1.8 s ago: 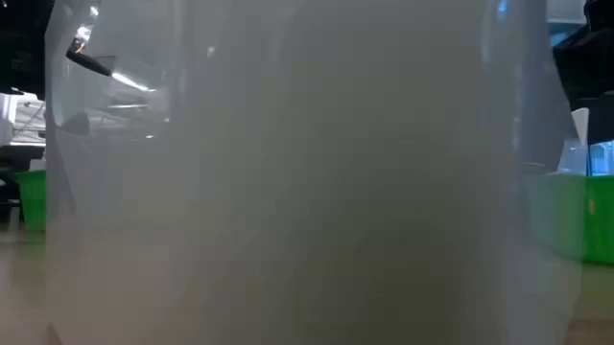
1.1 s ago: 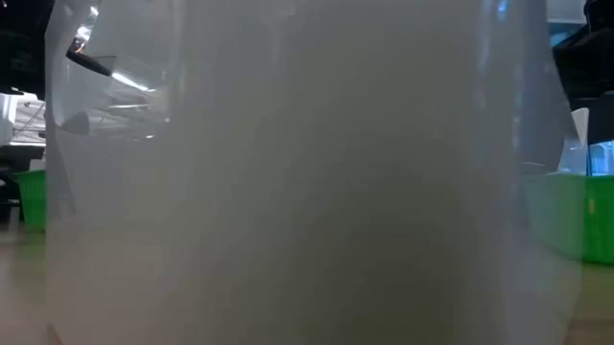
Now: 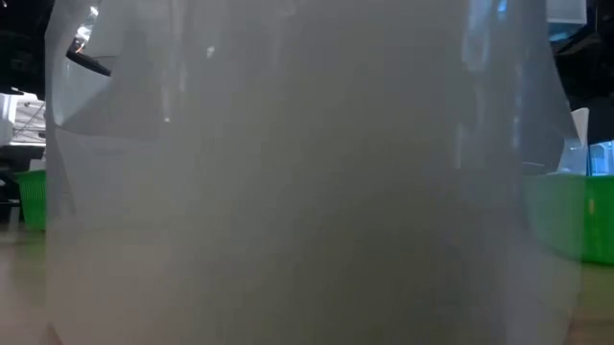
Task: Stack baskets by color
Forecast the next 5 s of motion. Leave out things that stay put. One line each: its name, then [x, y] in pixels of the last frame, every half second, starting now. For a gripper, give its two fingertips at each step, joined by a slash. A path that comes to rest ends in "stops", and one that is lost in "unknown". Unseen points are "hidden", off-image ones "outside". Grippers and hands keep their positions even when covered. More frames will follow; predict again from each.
robot's left gripper: [133, 87]/[132, 87] [133, 87]/[132, 87] [133, 87]/[132, 87] [133, 87]/[132, 87] [140, 72]/[140, 72] [143, 26]/[143, 25] outside outside outside outside outside
robot's right gripper: [509, 63]/[508, 63] [510, 62]/[509, 62] [520, 53]/[519, 53] [592, 13]/[589, 14] outside outside [447, 30]/[447, 30] [425, 49]/[425, 56] [423, 51]/[422, 61] [422, 53]/[421, 62] [428, 58]/[426, 66]

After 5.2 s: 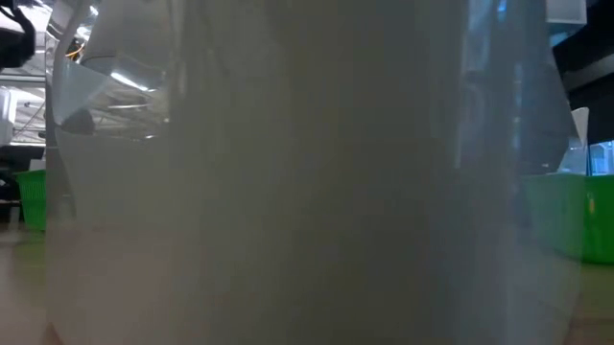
robot's left gripper: outside outside outside [209, 11]/[209, 10] stops
robot's right gripper: [428, 58]/[425, 66] [425, 62]/[422, 68] [414, 105]/[412, 109] [408, 146]/[405, 149] [401, 185]/[400, 186] [396, 205]/[396, 205] [379, 140]/[379, 140] [286, 74]/[286, 74] [287, 124]/[287, 124] [315, 140]/[315, 140] [306, 119]/[306, 119]

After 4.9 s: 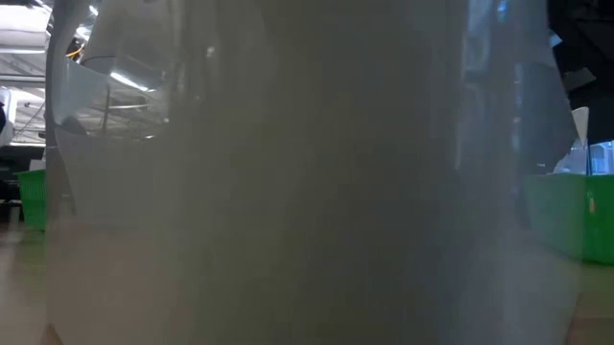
robot's left gripper: [204, 10]/[204, 9] [205, 13]/[205, 12] [205, 13]/[205, 12] [205, 13]/[205, 12] [205, 13]/[205, 12] [206, 13]/[206, 13] [205, 14]/[205, 14] [203, 14]/[203, 13] outside outside outside
robot's right gripper: [305, 116]/[305, 116] [307, 136]/[307, 136] [311, 151]/[314, 152] [300, 132]/[308, 136] [302, 127]/[309, 128] [304, 146]/[311, 145] [301, 56]/[301, 63] outside outside outside [376, 58]/[392, 68]

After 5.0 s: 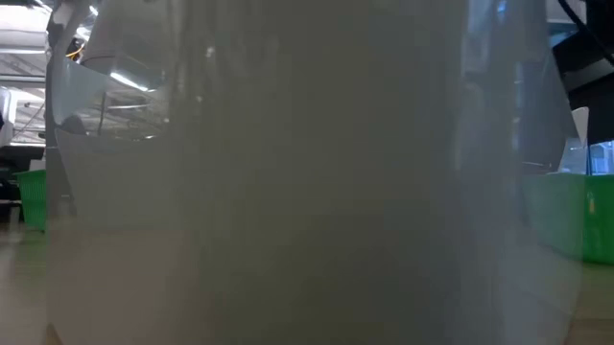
white plastic basket: [312, 163] [312, 163] [328, 161] [355, 140] [331, 73] [336, 63] [371, 117] [367, 149] [370, 168] [367, 175] [366, 180]
robot's right gripper: [376, 58]/[392, 68] [377, 133]/[390, 136] [416, 202]/[425, 199] [384, 138]/[384, 138] [347, 39]/[348, 39] [358, 81]/[358, 81] [382, 112]/[382, 112] [376, 144]/[376, 144] [377, 160]/[378, 160] [371, 153]/[375, 154] [343, 144]/[347, 146]

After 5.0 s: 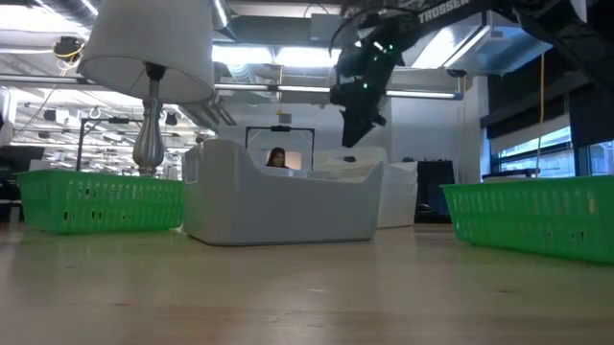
gray plastic basket: hidden hidden hidden hidden hidden hidden hidden hidden hidden [38, 14] [106, 22]
robot's left gripper: outside outside outside [25, 11]/outside outside outside outside outside outside [40, 17]/[40, 17] [199, 17]/[199, 17]
robot's right gripper: [343, 144]/[347, 146] [326, 129]/[329, 132] [300, 43]/[301, 48] outside outside outside outside outside outside outside outside

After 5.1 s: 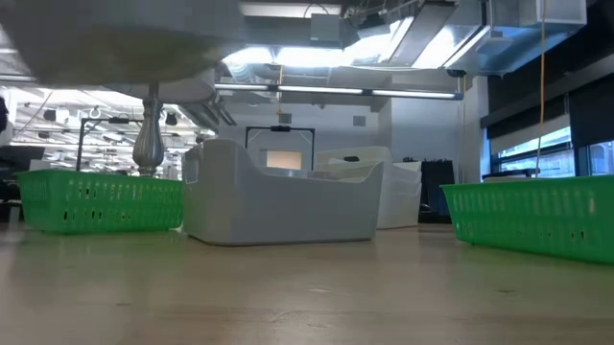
gray plastic basket: [278, 199] [267, 199] [243, 198] [223, 197] [219, 196] [214, 196] [213, 196] [218, 196] [222, 196] [213, 196] [211, 196]
gray plastic basket: [123, 24] [216, 71] [227, 100] [206, 97] [217, 88] [220, 107] [221, 135] [227, 157] [231, 161] [223, 159] [221, 159]
robot's left gripper: [224, 24]/[224, 24] [319, 63]/[319, 63] [305, 89]/[305, 89] [289, 116]/[289, 116] [304, 90]/[304, 90] [303, 118]/[303, 118] [307, 128]/[304, 127] [311, 113]/[305, 112] [317, 86]/[313, 85] [312, 125]/[307, 124] [297, 79]/[297, 80]

